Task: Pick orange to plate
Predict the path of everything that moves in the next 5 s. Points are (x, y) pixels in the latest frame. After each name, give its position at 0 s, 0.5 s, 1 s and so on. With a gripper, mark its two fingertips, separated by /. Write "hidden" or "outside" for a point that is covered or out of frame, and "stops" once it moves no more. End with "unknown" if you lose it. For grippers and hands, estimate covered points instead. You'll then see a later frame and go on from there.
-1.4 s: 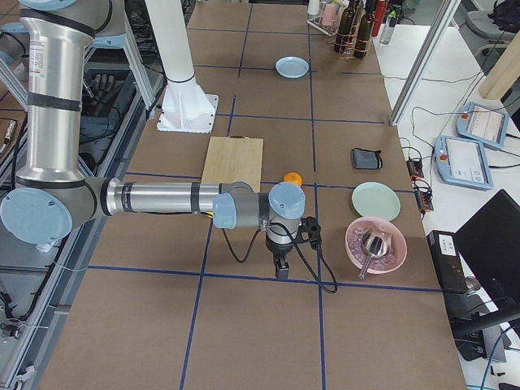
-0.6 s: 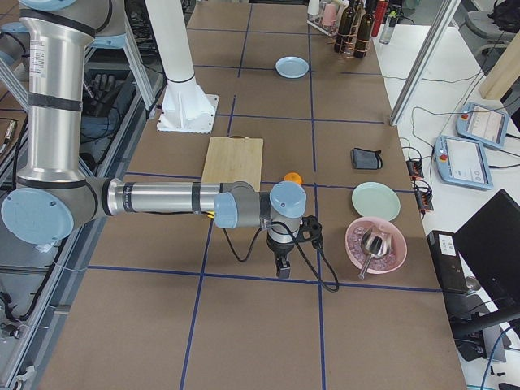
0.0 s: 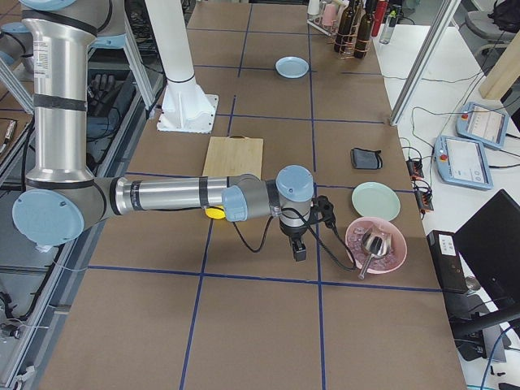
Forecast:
light blue plate: (292, 67) (292, 67) (292, 67) (292, 67) (292, 67) (292, 67) (291, 68) (292, 78) (293, 97) (293, 113) (290, 117)
robot's left gripper: outside outside (302, 24)/(296, 30) (293, 47)/(291, 54) (289, 56)/(288, 60) (288, 59)/(288, 61) (288, 60)/(288, 60) (291, 62)/(291, 62) (296, 82)/(296, 82) (287, 103)/(287, 103) (285, 104)/(285, 106)
robot's right gripper: (288, 232)/(296, 258) (292, 220)/(302, 244) (291, 219)/(301, 244) stops

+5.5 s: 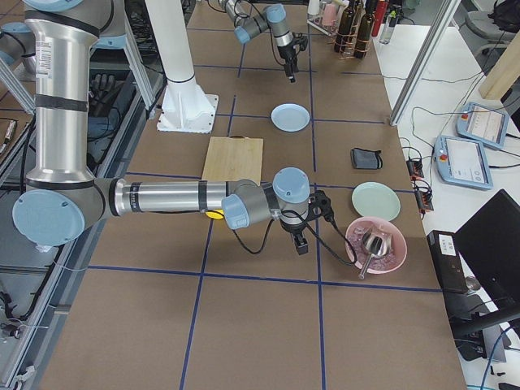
orange: hidden hidden hidden hidden hidden hidden (292, 182) (292, 182) (294, 178) (297, 169) (300, 158)
robot's left gripper: (293, 72)/(290, 81) (314, 22)/(306, 32) outside/(297, 6) outside/(281, 4) outside/(281, 0) outside stops
robot's right gripper: (290, 223)/(300, 248) (290, 223)/(300, 248) (290, 222)/(300, 247) (290, 222)/(300, 247) (291, 218)/(301, 243) (295, 187)/(302, 210) (294, 169)/(300, 189) (292, 166)/(297, 183) (288, 173)/(293, 189) (288, 175)/(292, 188) (296, 154)/(300, 166)

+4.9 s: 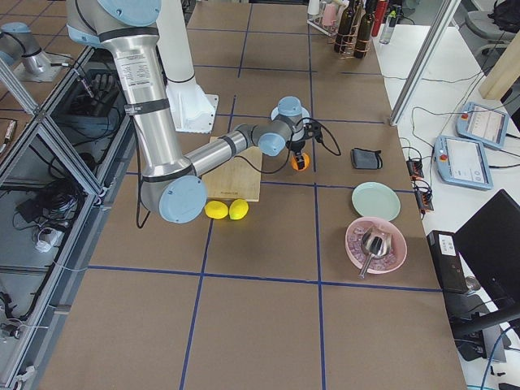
orange: (300, 162) (299, 140) (299, 118) (297, 113) (295, 115) (295, 115) hidden hidden (295, 115) stops
robot's right gripper: (294, 159)/(299, 171) (302, 123)/(304, 134) (300, 108)/(300, 118) (292, 110)/(292, 119) (294, 105)/(294, 117) (309, 102)/(310, 116) (324, 132)/(332, 150) (330, 188)/(344, 209) (306, 243)/(314, 270) (285, 258)/(289, 287) (284, 257)/(288, 286)

